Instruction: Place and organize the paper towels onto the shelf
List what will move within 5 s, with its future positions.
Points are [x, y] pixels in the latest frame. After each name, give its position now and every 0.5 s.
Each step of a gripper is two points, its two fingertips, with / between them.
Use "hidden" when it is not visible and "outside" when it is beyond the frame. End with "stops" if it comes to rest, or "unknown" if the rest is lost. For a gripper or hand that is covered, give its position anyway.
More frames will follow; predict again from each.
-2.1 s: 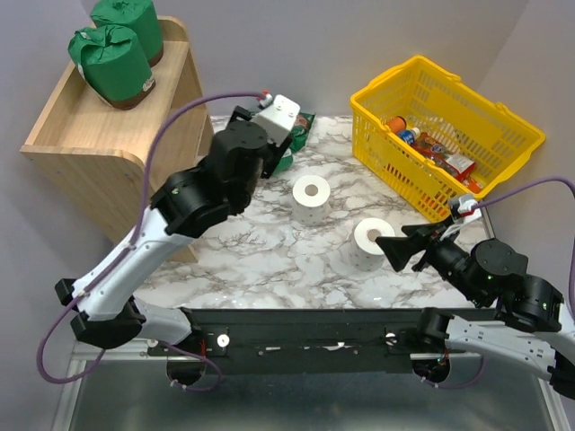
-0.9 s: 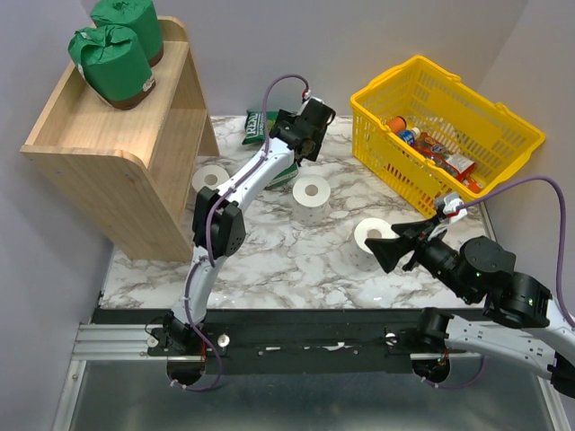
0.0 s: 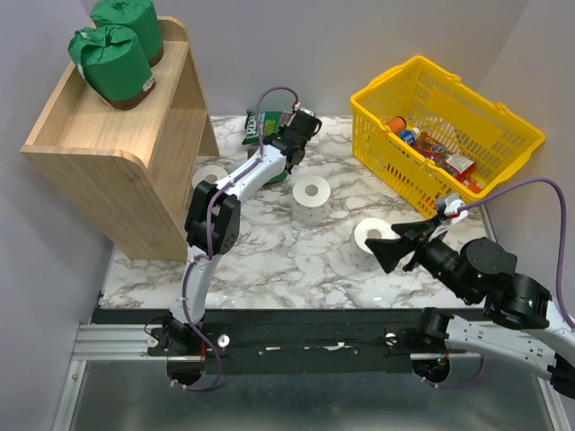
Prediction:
green wrapped paper roll: [269, 164] [278, 177] [266, 190] [263, 193] [263, 193] [261, 195] [264, 151] [188, 109] [136, 99] [134, 104] [110, 103]
robot's left gripper: [279, 155]/[282, 156] [279, 156]/[282, 156] [261, 158]/[281, 160] [267, 169]/[288, 179] [262, 185]/[281, 195] [268, 189]/[277, 194] [270, 161]/[280, 167] [205, 100]/[220, 104] [155, 102]/[172, 104] [148, 103]/[164, 106] [118, 102]/[148, 104]

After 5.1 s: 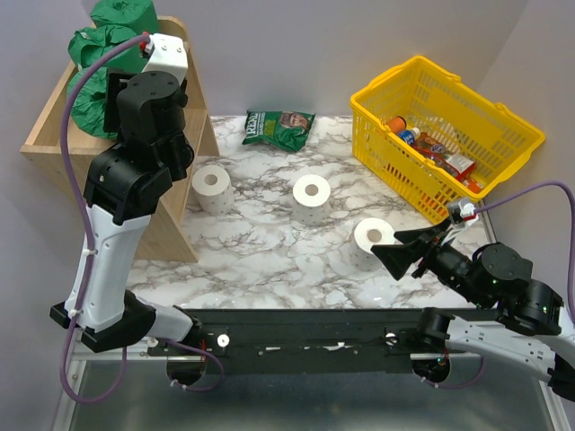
green wrapped paper roll: [105, 103] [103, 101] [106, 102] [100, 104] [83, 105] stops
white dotted paper roll: [311, 198] [311, 198] [311, 198] [311, 198] [311, 198] [311, 198] [311, 198] [311, 198] [311, 198] [306, 188] [217, 107]
robot's left gripper: [112, 100]/[148, 103] [103, 80]/[147, 83] [161, 74]/[197, 82] [143, 104]/[174, 108] [129, 105]/[163, 108] [205, 104]/[239, 115] [299, 167]/[319, 187] [315, 183]/[332, 202] [316, 196]/[327, 208] [300, 182]/[308, 191] [227, 109]/[239, 115]
robot's right gripper: [373, 246]/[394, 233] [373, 246]/[394, 232] [370, 246]/[392, 232] [366, 246]/[389, 232] [363, 246]/[386, 232] [358, 246]/[381, 234] [373, 250]/[394, 238] stops

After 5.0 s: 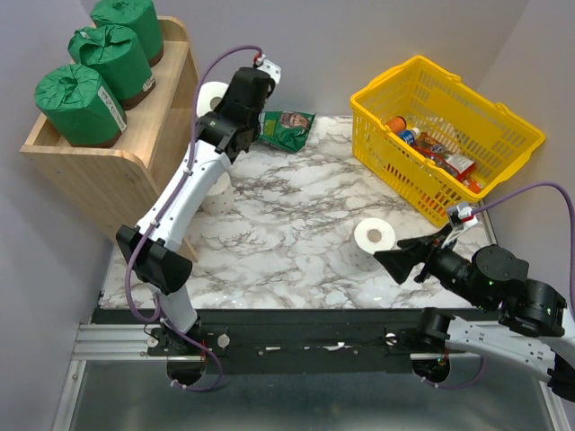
white dotted paper roll: [217, 107] [201, 112] [184, 111] [187, 108] [184, 107] stops
robot's left gripper: [227, 108]/[239, 115] [210, 112]/[221, 118] [190, 100]/[209, 112] [208, 101]/[223, 111] [199, 106]/[210, 114] [185, 106]/[196, 113] [210, 109]/[227, 119] [221, 167]/[239, 177] [213, 180]/[231, 189] [213, 183]/[227, 190] [224, 182]/[233, 187]
robot's right gripper: [376, 252]/[397, 241] [378, 249]/[401, 238] [379, 248]/[402, 237] [382, 248]/[405, 236] [383, 246]/[406, 235] [382, 244]/[406, 233] [387, 242]/[410, 231] [394, 243]/[416, 231] stops

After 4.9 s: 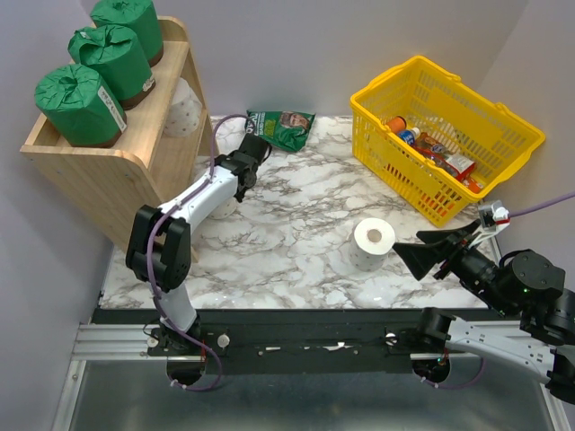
white dotted paper roll: [219, 194] [214, 151] [202, 119] [194, 109] [189, 120] [180, 139] [168, 144] [166, 145] [161, 143] stops
robot's left gripper: [220, 186]/[229, 191] [226, 149]/[237, 155] [212, 115]/[223, 121] [200, 103]/[211, 109] [205, 120]/[216, 127] [189, 130]/[200, 137] [171, 123]/[191, 134] [194, 146]/[201, 151] [170, 153]/[178, 157] [165, 150]/[173, 154] [243, 149]/[261, 164]

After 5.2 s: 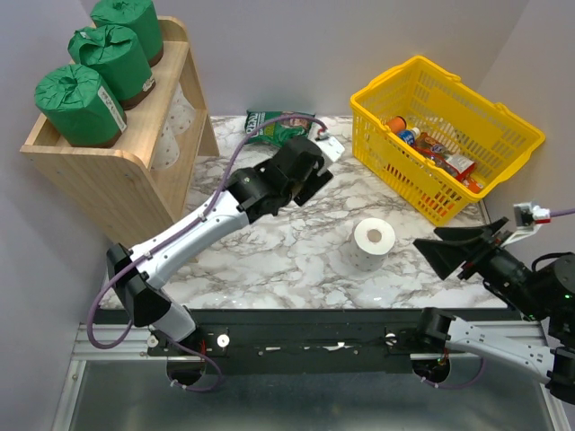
white dotted paper roll: [372, 243] [372, 243] [372, 243] [372, 243] [372, 243] [371, 244] [347, 223] [293, 183] [223, 164] [182, 165] [165, 172]
robot's left gripper: [286, 165]/[306, 185] [365, 221]/[378, 249] [382, 223]/[394, 251] [379, 222]/[393, 249] [378, 228]/[393, 251] [376, 237]/[388, 255] [367, 239]/[372, 247] [304, 182]/[312, 189] [221, 159]/[231, 163] [193, 163]/[203, 167] [168, 164]/[188, 171]
robot's right gripper: [416, 239]/[435, 228] [433, 239]/[450, 229] [434, 240]/[451, 230] [436, 240]/[453, 230] [437, 241]/[454, 231] [438, 241]/[454, 232] [440, 242]/[456, 233] [435, 244]/[452, 235] [431, 246]/[448, 238] [436, 248]/[451, 239] [436, 248]/[451, 239]

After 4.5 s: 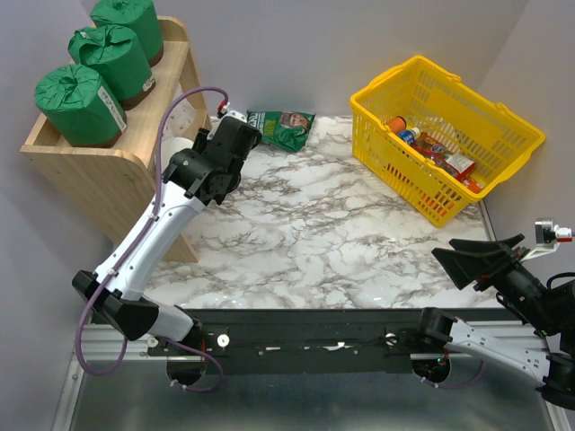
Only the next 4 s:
white dotted paper roll: [179, 165] [164, 172] [162, 172] [159, 172] [157, 172] stops
robot's left gripper: [190, 163]/[201, 167] [167, 164]/[188, 171] [178, 156]/[199, 164] [188, 174]/[197, 178] [173, 179]/[183, 182] [178, 177]/[192, 182] [244, 161]/[274, 176] [262, 186]/[283, 205] [264, 187]/[284, 206]
robot's right gripper: [436, 248]/[451, 239] [436, 248]/[451, 239] [436, 248]/[451, 239] [436, 247]/[451, 239] [437, 247]/[452, 239] [432, 248]/[448, 240] [407, 240]/[433, 236] [405, 226]/[430, 225] [409, 220]/[433, 220]

